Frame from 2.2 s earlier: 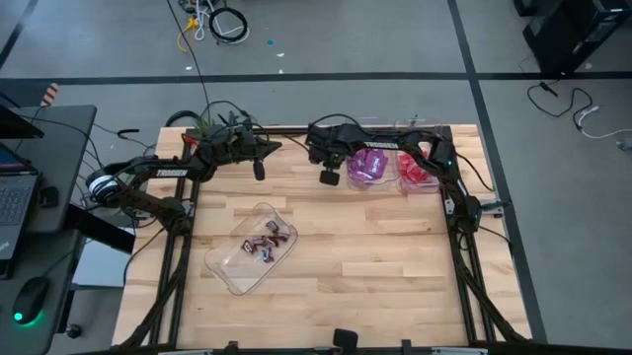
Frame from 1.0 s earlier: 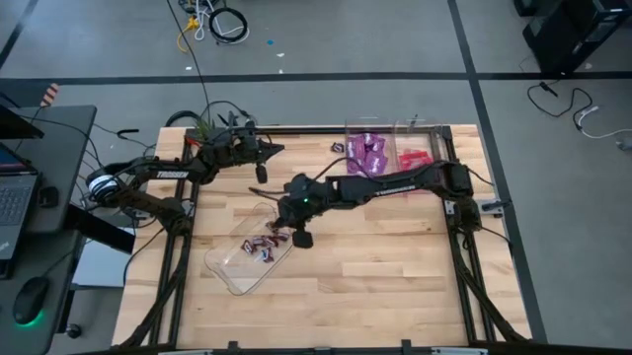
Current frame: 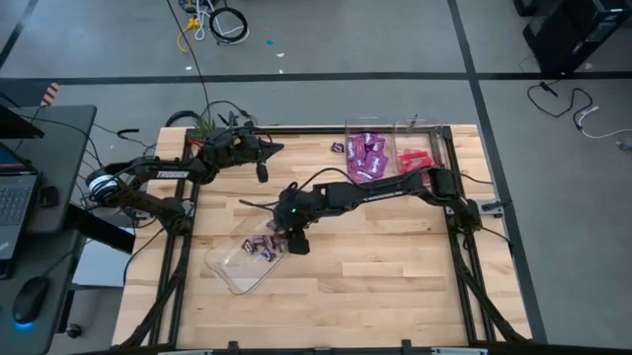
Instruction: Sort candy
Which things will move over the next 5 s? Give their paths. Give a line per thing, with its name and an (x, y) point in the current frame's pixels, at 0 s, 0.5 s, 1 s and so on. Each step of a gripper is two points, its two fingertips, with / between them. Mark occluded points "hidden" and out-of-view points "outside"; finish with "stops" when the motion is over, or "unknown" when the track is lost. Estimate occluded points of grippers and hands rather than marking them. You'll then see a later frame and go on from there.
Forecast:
clear tray of brown candies: (252, 248) (252, 248) (252, 248) (252, 248) (252, 248) (252, 248) (252, 248) (252, 248) (252, 248) (259, 244) (269, 240)
brown wrapped candy: (276, 239) (278, 239) (278, 239) (278, 239) (278, 239) (278, 239) (278, 239) (278, 239) (278, 239) (282, 233) (285, 225)
brown wrapped candy: (338, 148) hidden (338, 148) (338, 148) hidden hidden hidden hidden hidden (278, 234) (281, 228)
robot's left gripper: (284, 146)/(284, 146) (284, 149)/(284, 149) (284, 150)/(284, 150) (283, 154)/(283, 154) (283, 154)/(283, 154) (283, 153)/(283, 153) (277, 152)/(277, 152) (266, 155)/(266, 155) (269, 167)/(269, 167) (273, 185)/(273, 185) (273, 192)/(273, 192)
robot's right gripper: (278, 238)/(277, 227) (317, 165)/(318, 163) (328, 147)/(330, 141) (330, 154)/(332, 146) (339, 152)/(340, 147) (330, 148)/(330, 148) (299, 187)/(299, 187) (273, 228)/(273, 227) (276, 232)/(274, 224) (289, 218)/(289, 218) (289, 209)/(289, 209)

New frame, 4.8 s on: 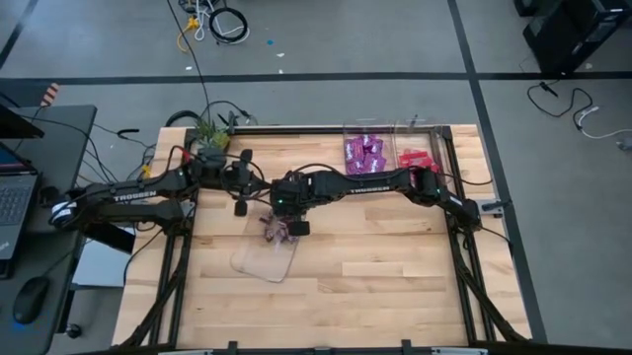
clear tray of brown candies: (269, 240) (270, 240) (270, 240) (276, 218) (287, 193) (293, 174) (296, 169) (298, 165) (303, 159) (309, 154) (311, 153)
brown wrapped candy: (283, 226) (288, 223) (289, 223) (295, 204) hidden hidden hidden hidden (314, 148) (317, 141) (318, 140)
brown wrapped candy: (280, 229) (282, 227) (282, 227) (290, 209) (298, 193) (302, 177) (303, 171) (304, 164) (308, 153) (311, 145) (312, 144)
robot's left gripper: (273, 187)/(273, 187) (273, 209)/(273, 209) (279, 209)/(279, 209) (294, 185)/(294, 185) (302, 159)/(302, 159) (307, 143)/(307, 143) (295, 173)/(295, 173) (282, 209)/(282, 209) (301, 195)/(301, 195) (317, 187)/(317, 187) (319, 180)/(319, 180)
robot's right gripper: (287, 209)/(287, 209) (304, 202)/(304, 202) (333, 202)/(333, 202) (344, 199)/(344, 199) (344, 199)/(344, 199) (346, 197)/(346, 197) (348, 200)/(348, 200) (346, 201)/(346, 201) (350, 198)/(350, 198) (357, 173)/(357, 173) (384, 162)/(384, 162)

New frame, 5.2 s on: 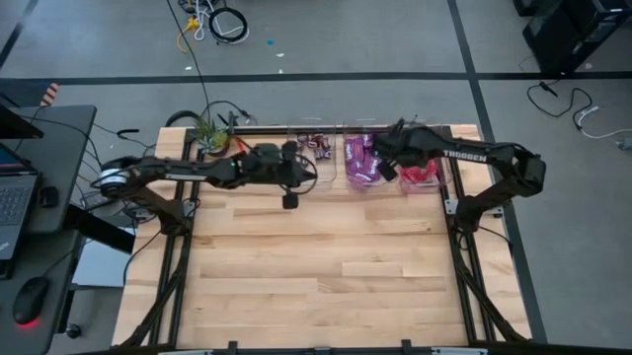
clear tray of red candies: (421, 158) (420, 158) (413, 156) (409, 156) stops
robot's left gripper: (317, 176)/(317, 176) (286, 162)/(286, 162) (275, 161)/(275, 161) (278, 159)/(278, 159) (279, 159)/(279, 159) (281, 154)/(281, 154) (282, 157)/(282, 157) (279, 161)/(279, 161) (262, 171)/(262, 171) (258, 182)/(258, 182) (251, 192)/(251, 192)
robot's right gripper: (403, 156)/(403, 156) (399, 156)/(399, 156) (385, 155)/(385, 155) (385, 151)/(385, 151) (382, 148)/(382, 148) (376, 166)/(376, 166) (380, 179)/(380, 179) (384, 193)/(384, 193) (389, 195)/(389, 195) stops

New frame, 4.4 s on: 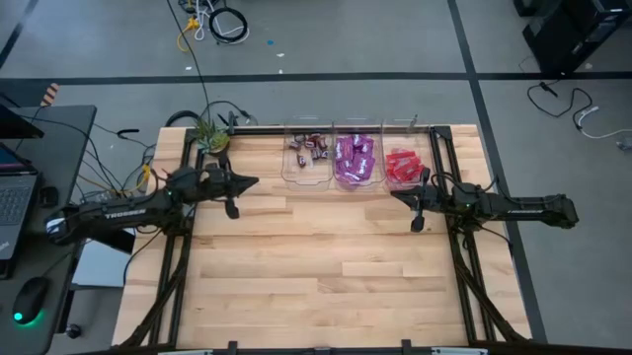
robot's left gripper: (259, 180)/(259, 180) (255, 192)/(255, 192) (247, 189)/(247, 189) (247, 194)/(247, 194) stops

